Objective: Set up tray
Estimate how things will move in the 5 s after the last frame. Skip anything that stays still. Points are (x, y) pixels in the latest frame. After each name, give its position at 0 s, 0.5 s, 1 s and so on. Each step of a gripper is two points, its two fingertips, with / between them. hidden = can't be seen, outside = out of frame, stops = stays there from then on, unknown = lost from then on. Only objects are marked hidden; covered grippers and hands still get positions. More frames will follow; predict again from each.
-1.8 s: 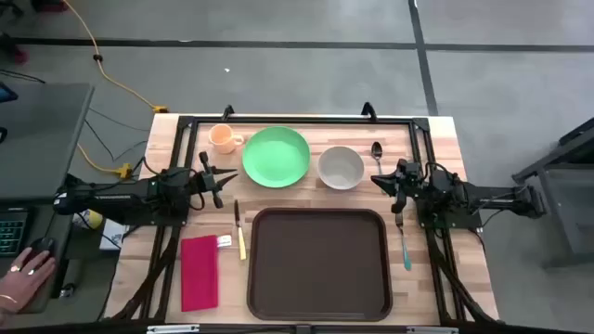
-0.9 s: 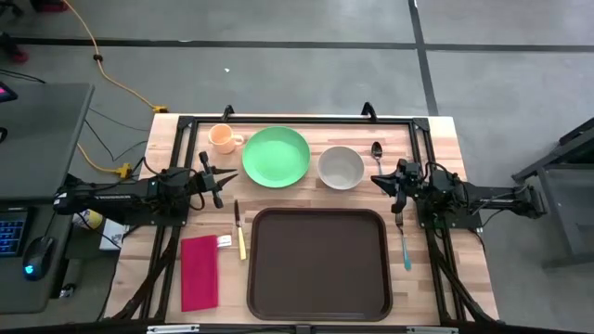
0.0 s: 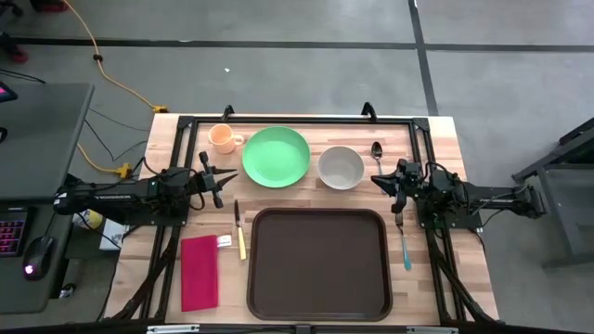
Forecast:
robot's left gripper: (237, 169)/(238, 174) (237, 169)/(238, 174) (234, 159)/(236, 165) (205, 134)/(208, 140) (179, 111)/(184, 116) (175, 104)/(179, 109) (191, 115)/(193, 119) (194, 128)/(196, 132) (219, 133)/(220, 137) (225, 136)/(226, 143) (223, 135)/(227, 147)
robot's right gripper: (371, 179)/(371, 179) (371, 179)/(371, 179) (371, 179)/(371, 179) (371, 177)/(371, 177) (377, 166)/(377, 166) (391, 154)/(391, 154) (372, 153)/(372, 153) (355, 158)/(355, 158) stops

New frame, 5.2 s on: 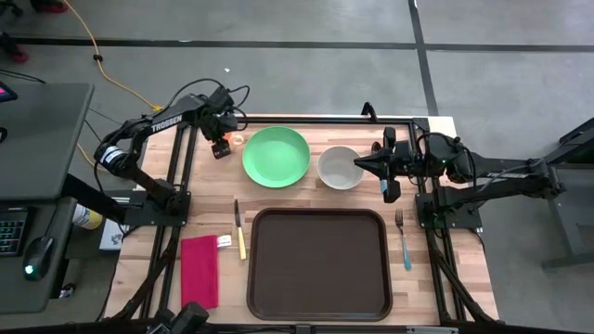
peach mug: (224, 138) (224, 137) (224, 135) (237, 133) (286, 156) (335, 180) (356, 210) (362, 217) (365, 218) (363, 224) (364, 227)
robot's left gripper: (220, 137)/(224, 148) (222, 137)/(225, 143) (224, 142)/(224, 142) (234, 129)/(234, 130) (279, 146)/(279, 146) (329, 189)/(329, 189) (350, 212)/(349, 212) (353, 216)/(352, 217) (353, 222)/(352, 222) (351, 226)/(350, 226) (354, 225)/(347, 230)
robot's right gripper: (356, 162)/(356, 162) (356, 162)/(356, 162) (356, 162)/(356, 162) (356, 163)/(356, 163) (384, 130)/(384, 130) (404, 127)/(404, 126) (402, 128)/(402, 128) (402, 130)/(402, 130) (399, 138)/(399, 138) stops

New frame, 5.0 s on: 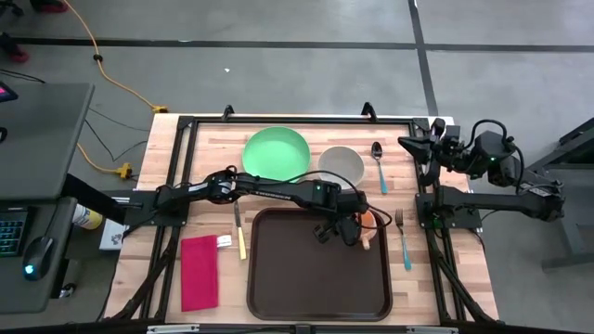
green plate: (276, 157) (276, 157) (276, 157) (276, 157) (276, 157) (276, 157) (276, 157) (274, 161) (272, 166) (271, 170) (269, 171)
robot's left gripper: (354, 225)/(347, 230) (367, 218)/(357, 227) (358, 164)/(352, 177) (297, 125)/(298, 137) (277, 105)/(281, 115) (256, 118)/(261, 125) (245, 134)/(253, 139) (240, 143)/(249, 148) (244, 149)/(250, 153) (247, 151)/(248, 151) (258, 146)/(258, 146)
robot's right gripper: (398, 140)/(398, 140) (397, 142)/(397, 142) (396, 143)/(396, 143) (394, 148)/(394, 148) (393, 152)/(393, 152) (393, 154)/(393, 154) (394, 151)/(394, 151) (394, 150)/(394, 150) (393, 153)/(393, 153) (393, 156)/(393, 156) (392, 158)/(392, 158)

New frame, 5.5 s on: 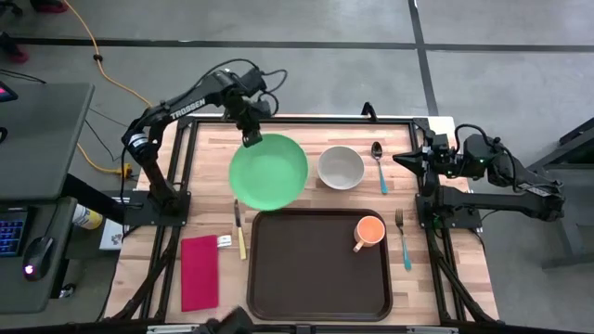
green plate: (268, 172) (289, 206) (295, 246) (311, 259) (328, 273) (339, 274) (333, 269) (337, 273) (341, 277) stops
robot's left gripper: (259, 139)/(259, 139) (279, 166)/(279, 167) (281, 207)/(281, 207) (293, 225)/(293, 225) (302, 242)/(302, 242) (310, 245)/(311, 246) (307, 238)/(308, 238) (319, 242)/(319, 242) (318, 243)/(320, 246) (318, 232)/(323, 241) (332, 186)/(330, 195)
robot's right gripper: (392, 158)/(392, 158) (392, 159)/(392, 158) (393, 158)/(393, 158) (391, 165)/(391, 165) (391, 173)/(391, 173) stops

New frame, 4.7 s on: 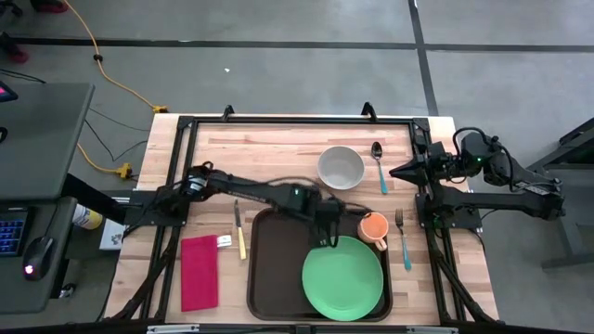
grey bowl: (341, 168) (341, 168) (341, 168) (341, 168) (341, 168) (344, 173) (340, 184) (336, 201) (333, 219) (329, 237) (341, 268)
robot's left gripper: (323, 212)/(325, 223) (325, 171)/(323, 178) (319, 163)/(313, 173) (313, 140)/(317, 153) (322, 143)/(331, 153) (317, 161)/(327, 169) (325, 168)/(326, 169) (324, 151)/(325, 152) (311, 154)/(311, 155) (322, 204)/(322, 205) (330, 239)/(330, 239)
robot's right gripper: (390, 174)/(390, 174) (391, 178)/(391, 178) (390, 161)/(390, 161) (390, 154)/(390, 154) (390, 154)/(390, 154) (390, 167)/(390, 167) stops

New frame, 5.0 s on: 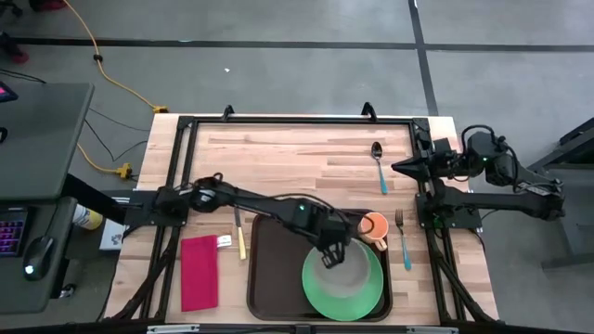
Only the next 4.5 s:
grey bowl: (341, 268) (347, 275) (350, 279) (354, 281) stops
robot's left gripper: (330, 239)/(330, 239) (336, 251)/(336, 252) (338, 252)/(338, 253) (348, 256)/(348, 257) (349, 256)/(353, 264) (350, 231)/(355, 243) (293, 181)/(297, 193) (234, 165)/(241, 175) (216, 214)/(221, 222) (236, 224)/(240, 231)

